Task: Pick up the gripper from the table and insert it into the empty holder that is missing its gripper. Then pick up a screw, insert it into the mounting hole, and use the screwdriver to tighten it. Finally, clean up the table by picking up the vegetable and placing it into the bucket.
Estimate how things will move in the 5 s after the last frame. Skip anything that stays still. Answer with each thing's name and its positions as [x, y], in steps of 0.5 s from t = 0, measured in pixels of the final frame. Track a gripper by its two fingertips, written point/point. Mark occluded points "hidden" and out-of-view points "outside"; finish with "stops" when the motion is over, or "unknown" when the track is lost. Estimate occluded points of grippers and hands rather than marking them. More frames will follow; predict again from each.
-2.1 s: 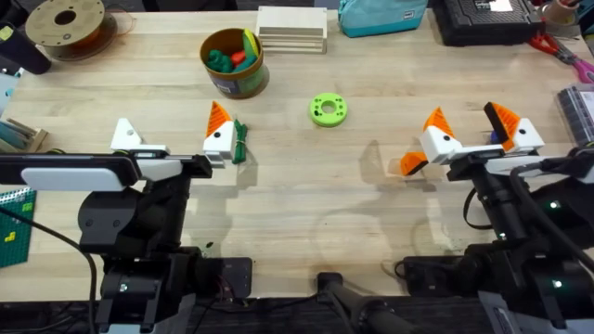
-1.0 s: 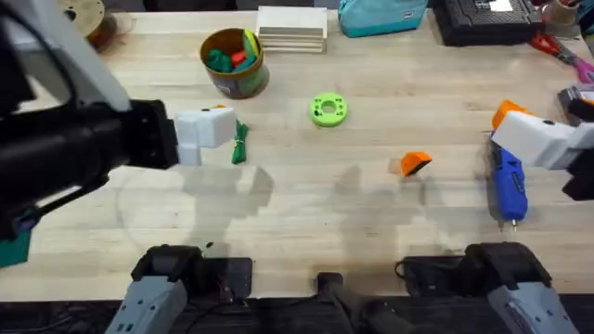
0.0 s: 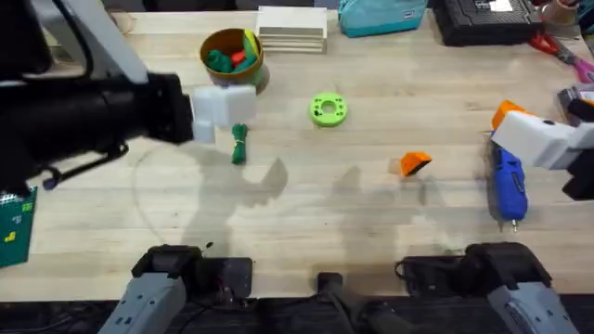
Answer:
left gripper: [156, 89]/[244, 99] [184, 61]/[285, 97] [219, 105]/[304, 149] [233, 120]/[309, 162] stops
right gripper: [501, 104]/[569, 103] [501, 104]/[569, 103] [501, 104]/[569, 103] [501, 104]/[569, 103] [500, 106]/[567, 106] [485, 119]/[550, 121] [430, 158]/[484, 158] [405, 165]/[453, 161] [404, 166]/[444, 162] [403, 167]/[434, 162] [409, 164]/[425, 164]

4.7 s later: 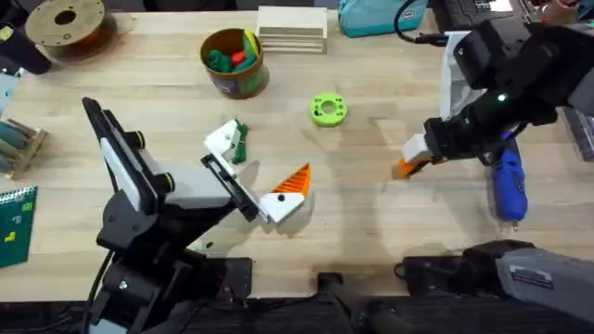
orange gripper finger piece: [414, 163] [414, 164] [408, 101] [328, 90] [293, 118] [285, 131] [282, 137] [281, 139] [281, 145] [280, 151] [278, 151]
left gripper: [234, 120]/[309, 162] [234, 120]/[309, 162] [234, 120]/[309, 162] [235, 120]/[311, 164] [254, 130]/[321, 188] [259, 133]/[323, 194] stops
right gripper: [405, 166]/[430, 162] [411, 163]/[421, 165] [406, 98]/[414, 105] [331, 88]/[339, 96] [301, 111]/[308, 123] [295, 123]/[303, 135] [291, 130]/[300, 141] [291, 132]/[299, 143] [291, 138]/[299, 148] [292, 144]/[299, 152] [290, 143]/[297, 152]

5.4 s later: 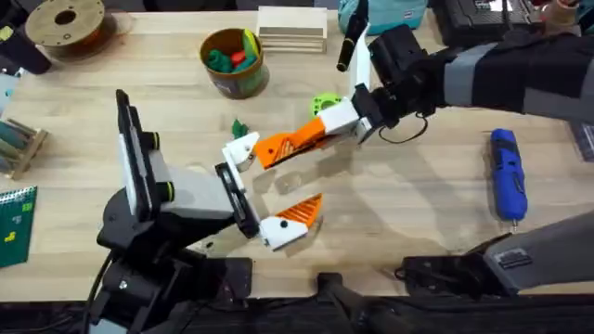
orange gripper finger piece: [276, 149] [278, 153] [270, 153] [262, 153] [255, 150] [253, 149] [252, 148] [251, 147] [252, 146] [259, 148] [264, 152]
left gripper: [258, 133]/[322, 193] [260, 134]/[323, 195] [258, 133]/[322, 193] [257, 132]/[321, 192] [251, 129]/[318, 184] [249, 128]/[317, 181] [248, 128]/[316, 180] [247, 127]/[315, 178] [252, 128]/[315, 178] [284, 138]/[319, 187] [295, 146]/[323, 195]
right gripper: [287, 139]/[294, 149] [290, 143]/[297, 153] [279, 142]/[287, 154] [269, 141]/[278, 154] [259, 138]/[269, 153] [255, 136]/[265, 150] [252, 135]/[262, 149] [250, 135]/[260, 149] [248, 134]/[260, 148] [250, 131]/[266, 143] [263, 116]/[272, 136]

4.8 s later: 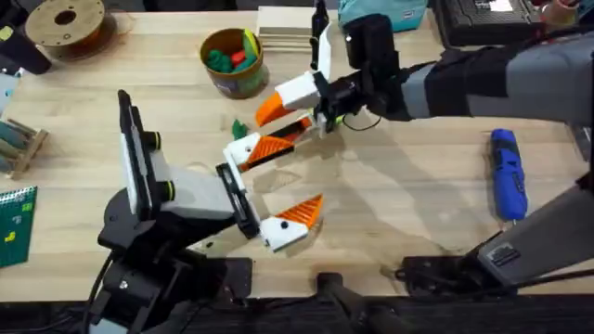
right gripper: [257, 122]/[269, 138] [275, 99]/[283, 120] [289, 83]/[299, 102] [294, 94]/[307, 108] [299, 105]/[315, 115] [303, 111]/[320, 118] [308, 111]/[321, 117] [312, 111]/[320, 116] [313, 111]/[319, 116] [314, 111]/[319, 115] [314, 105]/[318, 109]

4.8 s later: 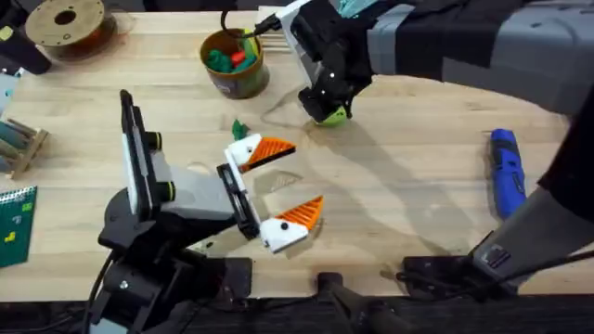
right gripper: [315, 111]/[319, 115] [312, 96]/[316, 99] [306, 96]/[311, 100] [249, 128]/[253, 132] [247, 139]/[251, 143] [246, 148]/[250, 152] [247, 149]/[251, 153] [247, 149]/[252, 152] [245, 148]/[255, 154] [243, 148]/[259, 155] [266, 154]/[289, 153]

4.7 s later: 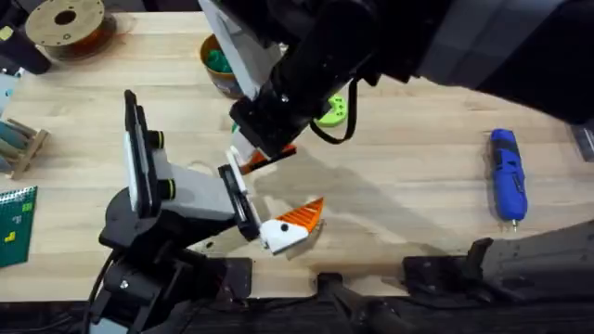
orange gripper finger piece: [266, 154] [266, 154] [266, 153] [271, 162] [279, 174] stops
small black screw: hidden hidden [251, 151] [255, 162] [261, 175] stops
blue electric screwdriver: [509, 177] [509, 177] [509, 177] [509, 177] [509, 177] [509, 177] [509, 177] [509, 177] [509, 176] [523, 156] [525, 115]
left gripper: [297, 148]/[324, 198] [297, 148]/[324, 197] [297, 148]/[323, 197] [302, 157]/[317, 186] [308, 169]/[309, 172] stops
right gripper: [242, 148]/[260, 156] [282, 158]/[308, 152] [321, 168]/[357, 147] [352, 184]/[388, 156] [389, 186]/[425, 164] [471, 120]/[527, 128] [489, 145]/[545, 152] [479, 153]/[525, 158] [484, 154]/[521, 160] [507, 132]/[538, 139] [519, 85]/[548, 95]

